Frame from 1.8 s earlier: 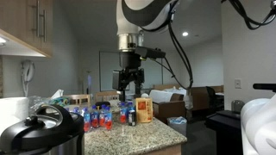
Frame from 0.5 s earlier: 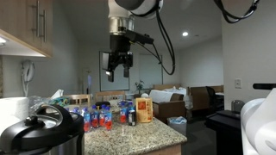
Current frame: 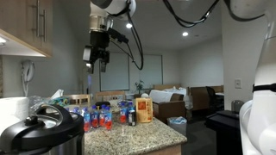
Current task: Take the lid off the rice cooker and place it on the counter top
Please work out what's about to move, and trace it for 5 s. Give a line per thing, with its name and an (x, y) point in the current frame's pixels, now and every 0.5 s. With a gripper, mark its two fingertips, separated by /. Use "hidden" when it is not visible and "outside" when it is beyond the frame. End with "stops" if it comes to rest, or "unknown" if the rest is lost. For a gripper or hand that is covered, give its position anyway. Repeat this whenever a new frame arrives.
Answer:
gripper: (102, 72)/(91, 74) (88, 85)/(79, 84) (75, 95)/(65, 90) (71, 100)/(61, 95) (60, 104)/(49, 100) (55, 111)/(43, 107) (57, 112)/(44, 107) (54, 116)/(42, 108) (53, 116)/(42, 106) (53, 116)/(40, 104) (50, 107)/(37, 95)

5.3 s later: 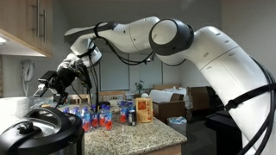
black rice cooker lid: (40, 133) (40, 133) (40, 133) (40, 133) (39, 129) (42, 115) (54, 100) (74, 91) (91, 91) (104, 98) (108, 104)
gripper: (51, 111)/(38, 97) (51, 119)/(40, 108) (47, 117)/(42, 112) (46, 117)/(43, 114) (40, 112)/(37, 109) (38, 98)/(36, 94) (53, 84)/(52, 81) (72, 79)/(71, 75) (91, 81)/(90, 78) (106, 90)/(105, 87) (108, 95)/(108, 92)

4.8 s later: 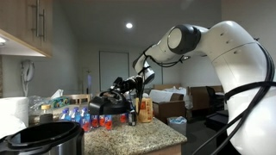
black rice cooker lid: (110, 104) (105, 105) (112, 111) (115, 114) (116, 119) (115, 119) (115, 120) (115, 122) (115, 127) stops
gripper: (109, 94)/(109, 91) (106, 95)/(105, 92) (109, 99)/(108, 96) (114, 102)/(113, 99) (115, 109)/(114, 106) (114, 109)/(113, 107) (112, 109)/(111, 106) (112, 110)/(111, 107) (113, 117)/(112, 115) stops

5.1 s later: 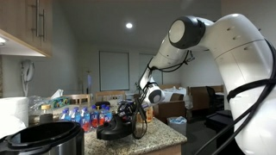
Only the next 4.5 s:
black rice cooker lid: (115, 129) (118, 136) (118, 137) (118, 139) (116, 139) (107, 139) (96, 141) stops
gripper: (114, 119)/(112, 116) (116, 125)/(114, 122) (116, 126)/(114, 123) (118, 128)/(114, 120) (120, 127)/(115, 115) (105, 120)/(99, 108) (94, 107)/(88, 96) (98, 103)/(91, 92) (123, 106)/(112, 99) (141, 105)/(129, 103)

